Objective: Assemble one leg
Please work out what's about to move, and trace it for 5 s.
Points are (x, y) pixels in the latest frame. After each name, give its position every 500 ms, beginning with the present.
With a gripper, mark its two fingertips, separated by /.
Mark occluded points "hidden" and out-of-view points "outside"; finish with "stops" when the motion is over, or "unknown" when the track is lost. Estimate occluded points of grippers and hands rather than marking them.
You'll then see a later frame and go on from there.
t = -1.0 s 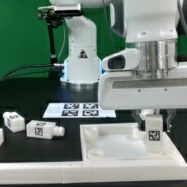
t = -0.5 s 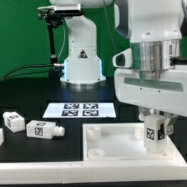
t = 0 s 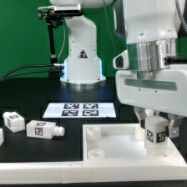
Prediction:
gripper: (150, 129)/(167, 134) (139, 129)/(175, 129) (143, 135)/(176, 131) (151, 134)/(167, 133) (150, 132)/(163, 136) (150, 132)/(160, 137) (144, 128)/(180, 130) (141, 133)/(173, 129) (150, 133)/(164, 132) (150, 131)/(165, 133) (153, 130)/(163, 135)

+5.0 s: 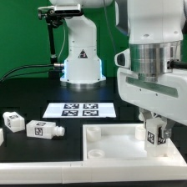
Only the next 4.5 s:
white table leg with marker tags: (156, 137) (156, 137) (156, 137) (155, 137) (152, 138) (155, 138) (155, 138) (156, 138) (154, 138) (153, 138)
gripper: (153, 130)/(163, 135) (144, 129)/(173, 135) (142, 132)/(177, 132) (138, 135)/(162, 131) (143, 133)/(158, 133) (151, 131)/(165, 135) (153, 130)/(162, 135) (156, 130)/(158, 136) (157, 130)/(155, 136) (167, 104)/(167, 115)

